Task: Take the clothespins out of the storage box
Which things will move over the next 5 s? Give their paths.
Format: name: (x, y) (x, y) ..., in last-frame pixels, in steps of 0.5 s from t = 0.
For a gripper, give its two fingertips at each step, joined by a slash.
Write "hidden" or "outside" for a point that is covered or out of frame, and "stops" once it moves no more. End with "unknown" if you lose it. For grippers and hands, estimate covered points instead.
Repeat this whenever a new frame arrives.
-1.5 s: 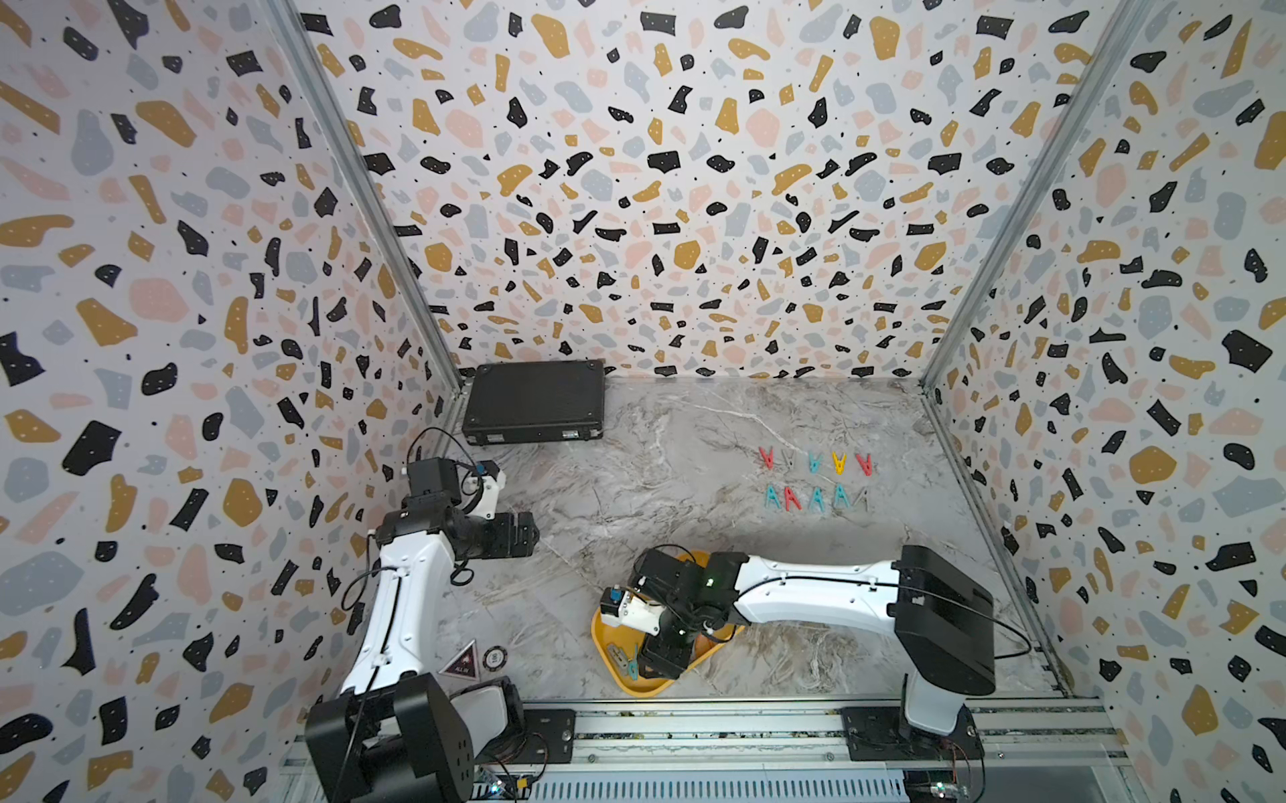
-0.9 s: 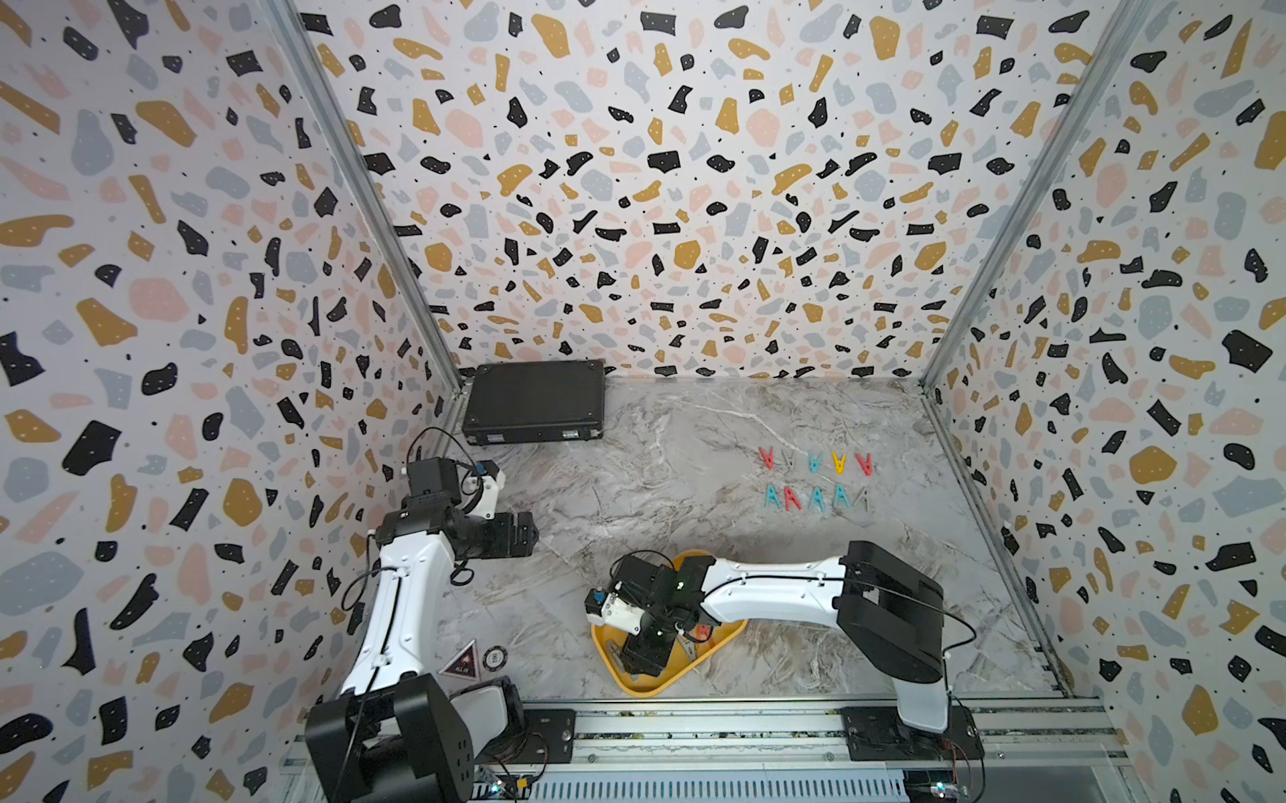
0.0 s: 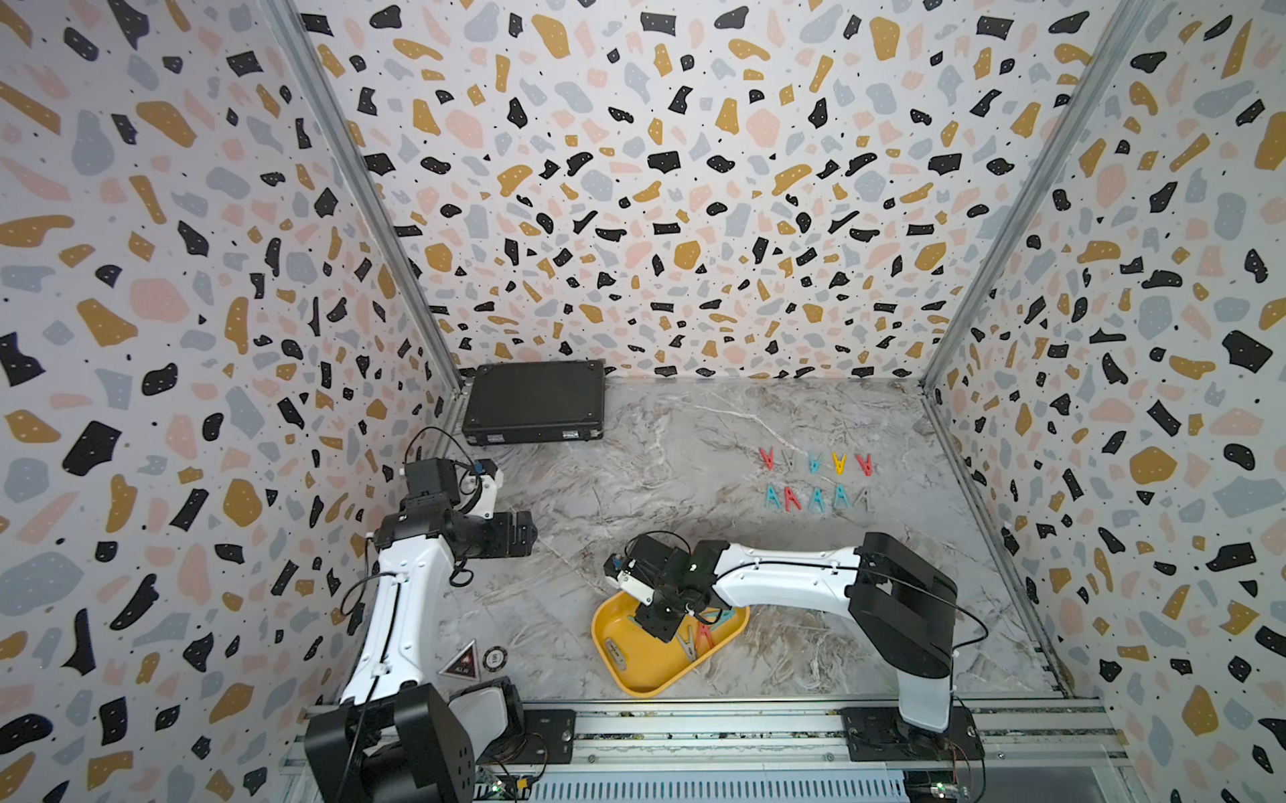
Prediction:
left gripper: (534, 528)/(534, 540) (534, 528)/(534, 540) (534, 528)/(534, 540) (534, 528)/(534, 540) (534, 528)/(534, 540) (534, 528)/(534, 540) (534, 528)/(534, 540) (534, 528)/(534, 540) (534, 528)/(534, 540) (544, 528)/(544, 540) (573, 543)/(570, 555)
right gripper: (643, 626)/(659, 638) (644, 628)/(658, 638) (646, 630)/(656, 638) (647, 632)/(655, 638) (688, 595)/(696, 601) (772, 540)/(778, 546) (768, 544)/(776, 548) (768, 544)/(778, 548) (768, 544)/(782, 548) (776, 536)/(784, 550) (744, 570)/(756, 584)

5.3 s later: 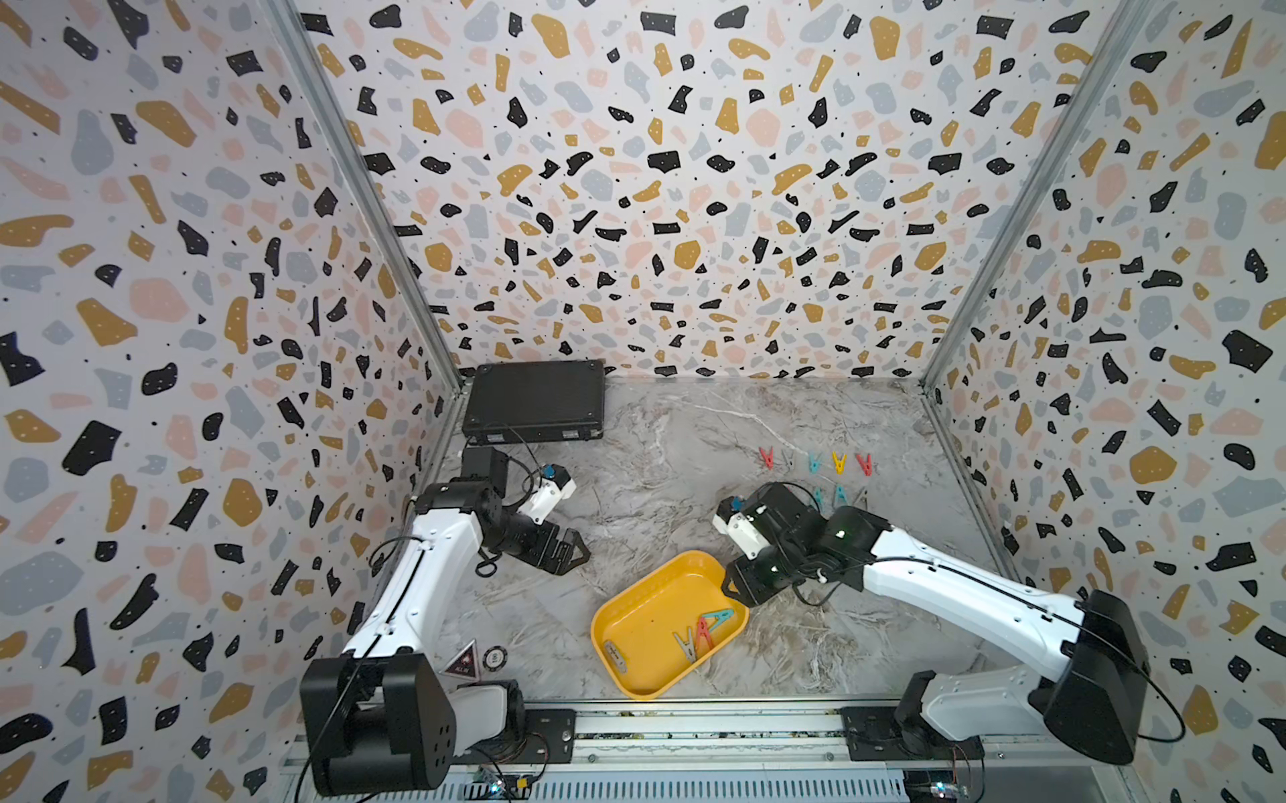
gray clothespin: (685, 644) (685, 644) (685, 644) (685, 645) (685, 646) hidden hidden hidden hidden hidden (800, 536)
teal clothespin: (717, 616) (717, 616) (717, 616) (717, 616) (714, 614) (707, 608) (700, 602) stops
red clothespin: (701, 630) (701, 630) (701, 632) (701, 636) (698, 632) (688, 618) (679, 603) (673, 594) stops
right gripper: (725, 590)/(739, 604) (694, 610)/(709, 624) (671, 630)/(687, 642) (668, 642)/(680, 650) (683, 629)/(691, 635) (712, 591)/(720, 597) (742, 553)/(750, 559) (764, 530)/(772, 535) (776, 529)/(784, 534) (787, 528)/(795, 532) (787, 528)/(800, 532)

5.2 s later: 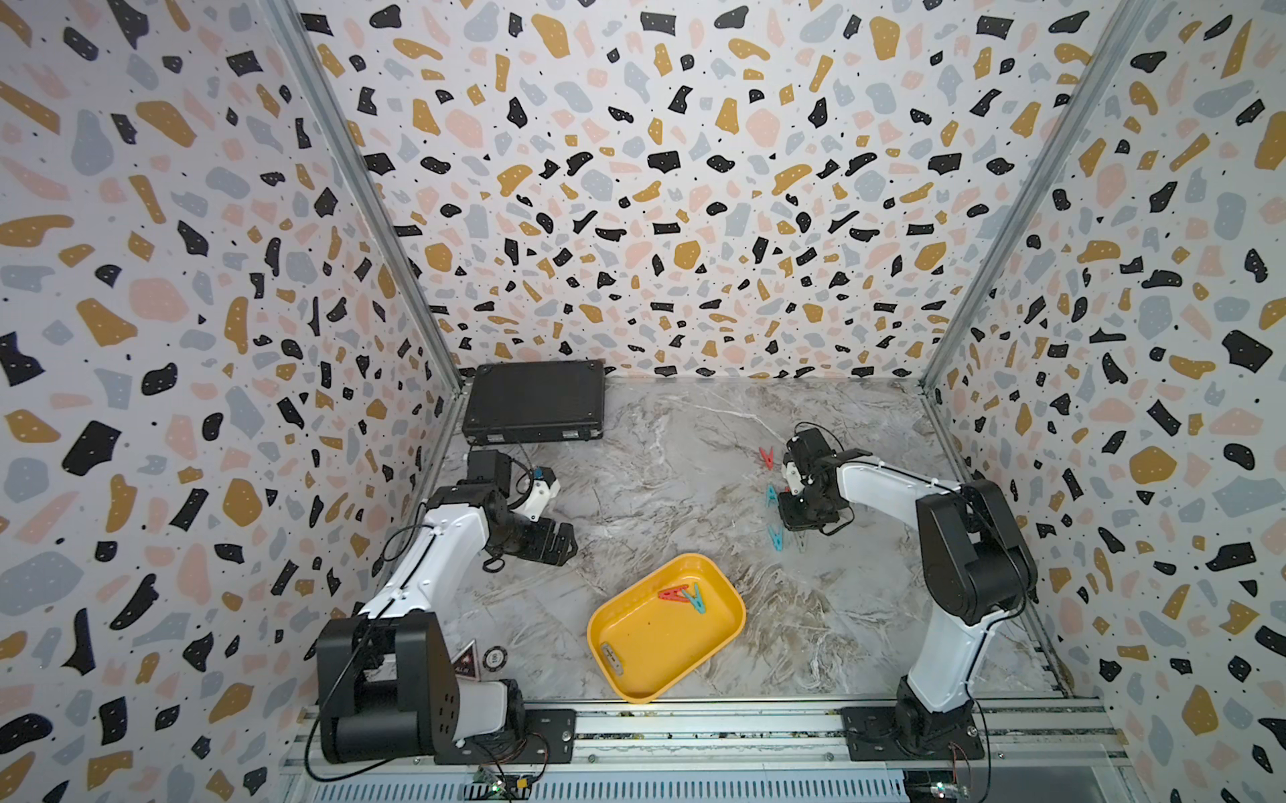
right gripper: (786, 528)/(802, 532) (788, 506)/(800, 514) (736, 539)/(751, 552) (696, 586)/(712, 600) (684, 606)/(700, 619) (685, 611)/(696, 620) (685, 611)/(694, 617) (693, 597)/(701, 603) (737, 567)/(745, 573) (800, 553)/(808, 558) (824, 543)/(832, 549)

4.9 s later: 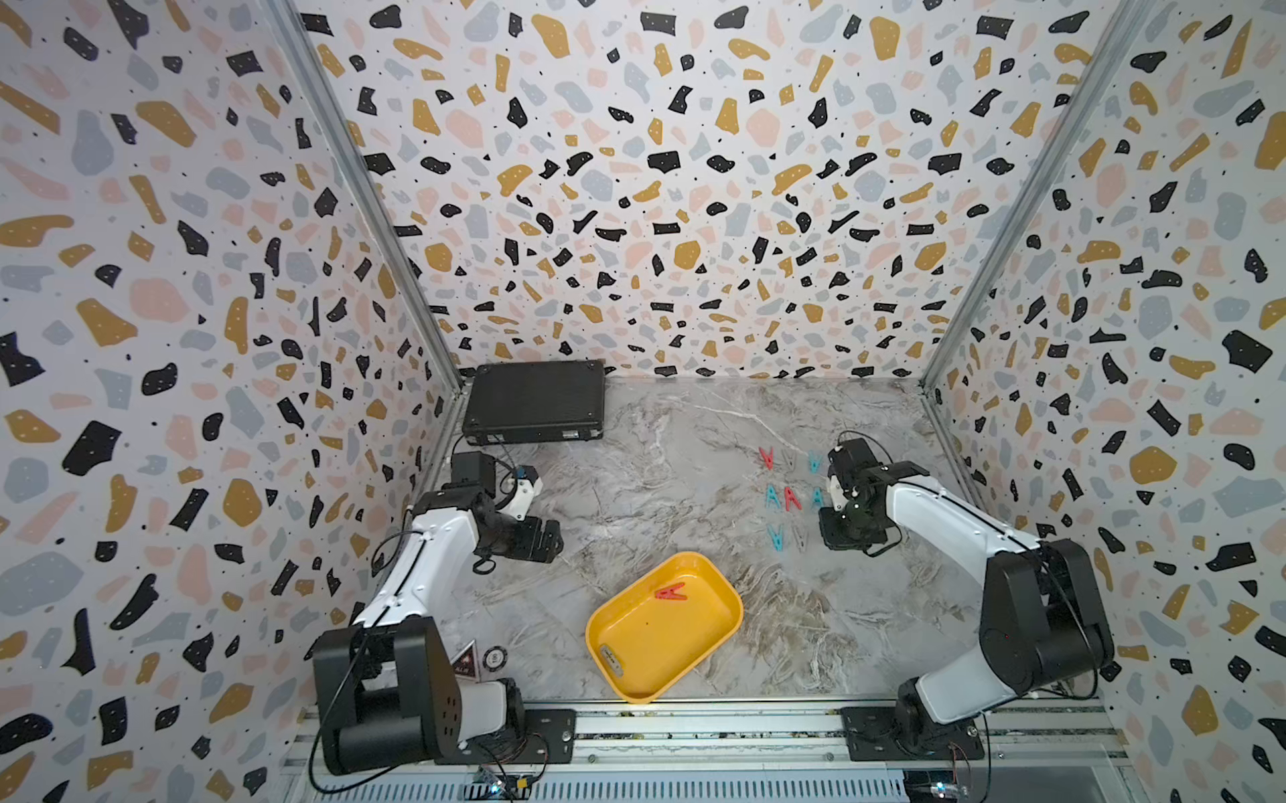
right gripper: (826, 542)/(834, 548) (819, 546)/(827, 551) (814, 548)/(826, 552) (816, 542)/(830, 546) (802, 508)/(812, 522) (723, 566)/(739, 580) (675, 600)/(695, 612) (671, 597)/(689, 608) stops

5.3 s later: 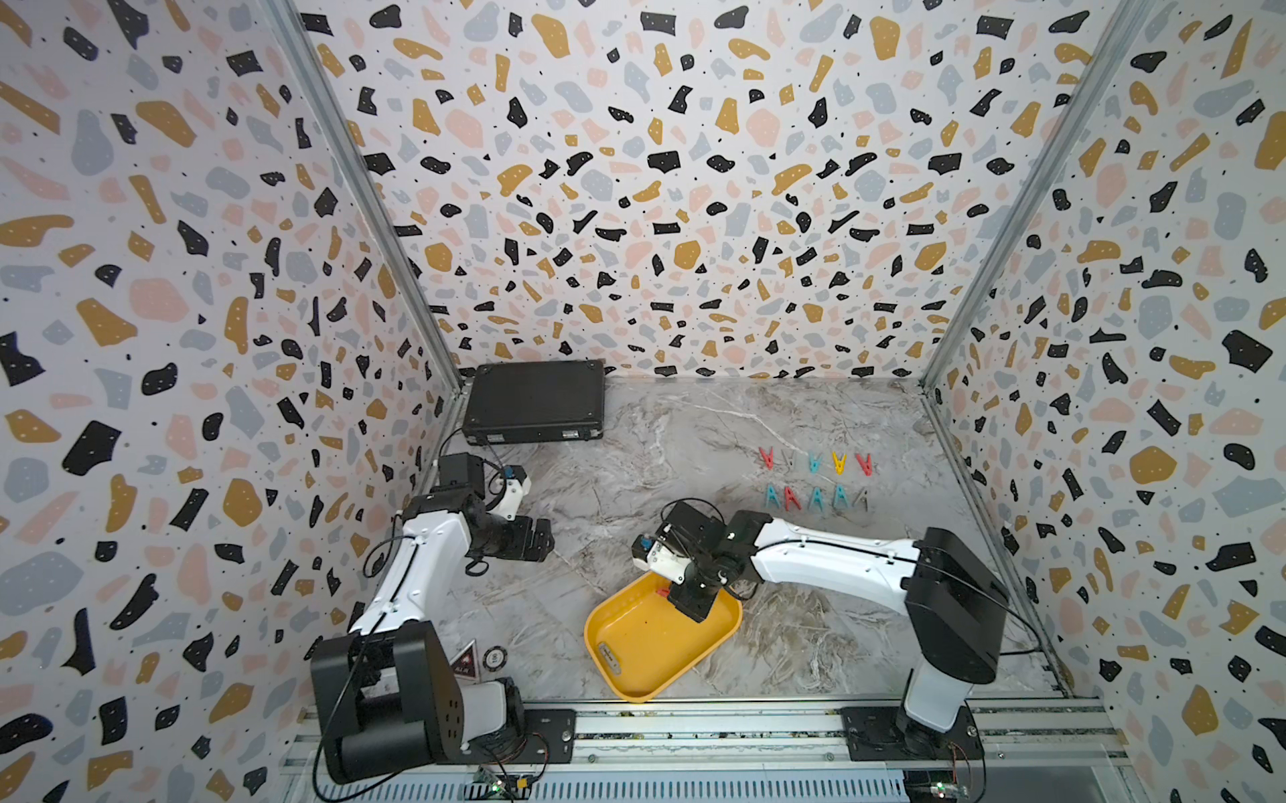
red clothespin: (669, 588) (717, 536) hidden hidden hidden hidden (844, 542) (844, 542) hidden hidden hidden
left gripper: (553, 534)/(553, 546) (554, 534)/(553, 546) (555, 534)/(553, 546) (555, 534)/(553, 546) (556, 534)/(554, 546) (557, 534)/(555, 546) (557, 534)/(555, 546) (557, 534)/(555, 546) (559, 540)/(557, 552) (561, 538)/(559, 552) (593, 558)/(587, 570)
right gripper: (671, 602)/(679, 608) (721, 563)/(729, 570) (797, 536)/(803, 544) (835, 537)/(842, 544) (837, 544)/(846, 549) (836, 545)/(846, 549) (836, 542)/(850, 548) (822, 514)/(832, 528) (727, 574)/(743, 588) (683, 620)/(703, 632) (701, 582)/(719, 596)

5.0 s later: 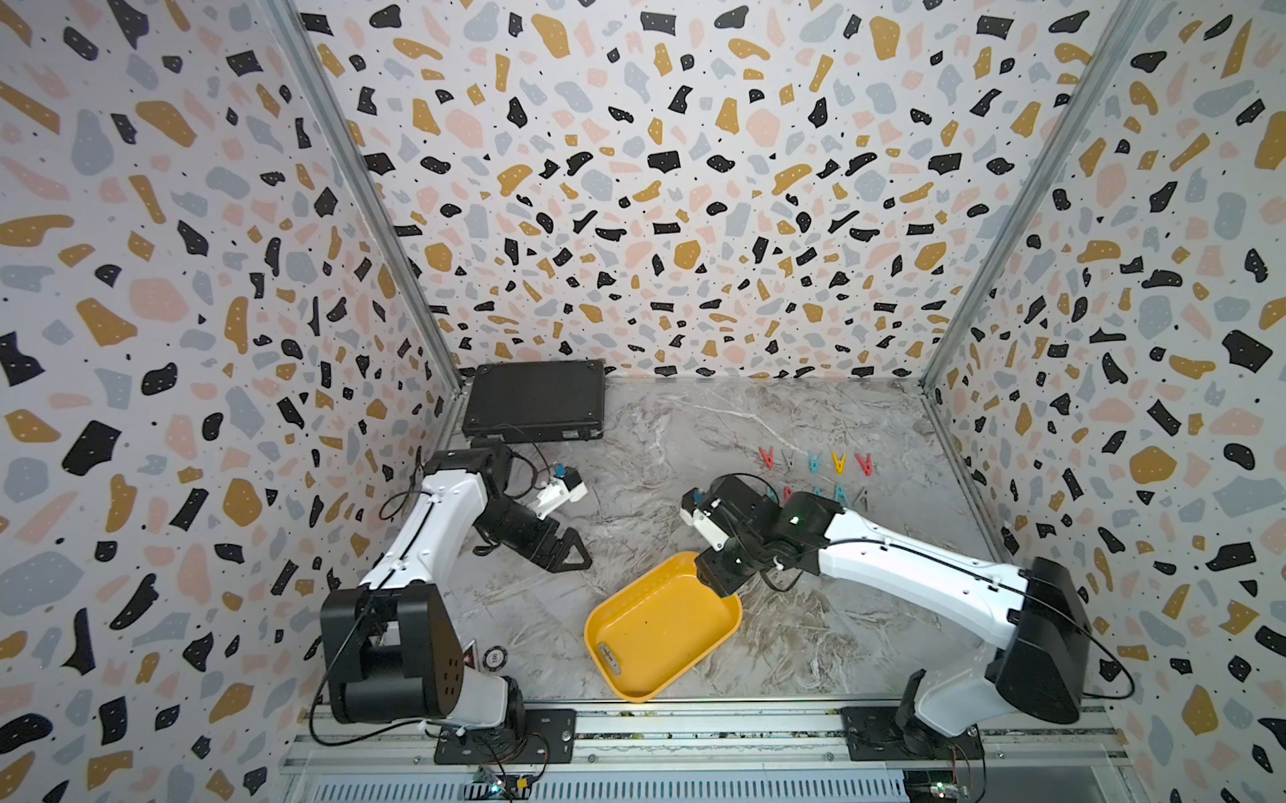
yellow storage box: (663, 624) (663, 624) (663, 624) (658, 618) (660, 620) (669, 629) (670, 638) (666, 637) (659, 613) (655, 598) (655, 598)
gray clothespin: (611, 656) (611, 656) (611, 656) (605, 649) (608, 646) (620, 648) (623, 657) (617, 649) (609, 621) (605, 606) (605, 606)
left gripper: (593, 558)/(587, 570) (615, 580)/(605, 592) (632, 586)/(620, 598) (633, 585)/(625, 595) (636, 589)/(630, 598) (643, 600)/(637, 608) (649, 611)/(643, 618) (645, 606)/(639, 614) (638, 582)/(630, 591) (631, 551)/(620, 562) (627, 532)/(615, 544)
right gripper: (701, 582)/(719, 596) (725, 570)/(742, 584) (729, 575)/(745, 589) (729, 576)/(745, 590) (731, 576)/(747, 590) (733, 576)/(749, 590) (733, 576)/(749, 590) (739, 570)/(755, 586) (737, 573)/(753, 588) (723, 578)/(740, 593) (711, 580)/(729, 596)

